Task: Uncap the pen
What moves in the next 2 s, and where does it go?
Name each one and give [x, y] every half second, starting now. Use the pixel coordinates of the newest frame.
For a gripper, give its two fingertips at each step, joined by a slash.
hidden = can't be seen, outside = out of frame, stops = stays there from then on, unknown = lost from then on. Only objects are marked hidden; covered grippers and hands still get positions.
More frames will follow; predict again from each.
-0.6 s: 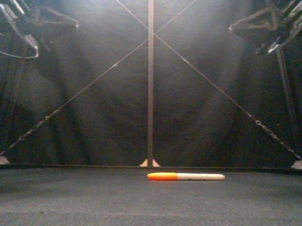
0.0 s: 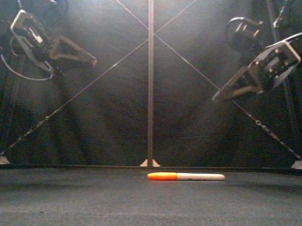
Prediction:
white pen with orange cap: [185, 176] [185, 176] [184, 176] [175, 166] [158, 142]
robot's left gripper: [90, 61]/[89, 60] [102, 84]/[91, 71] [111, 96]/[103, 85] [126, 111]/[122, 101] [129, 125]/[128, 118]
robot's right gripper: [214, 104]/[214, 104] [206, 150]/[201, 151] [210, 165]/[205, 165] [181, 132]/[180, 134] [176, 127]/[175, 128]

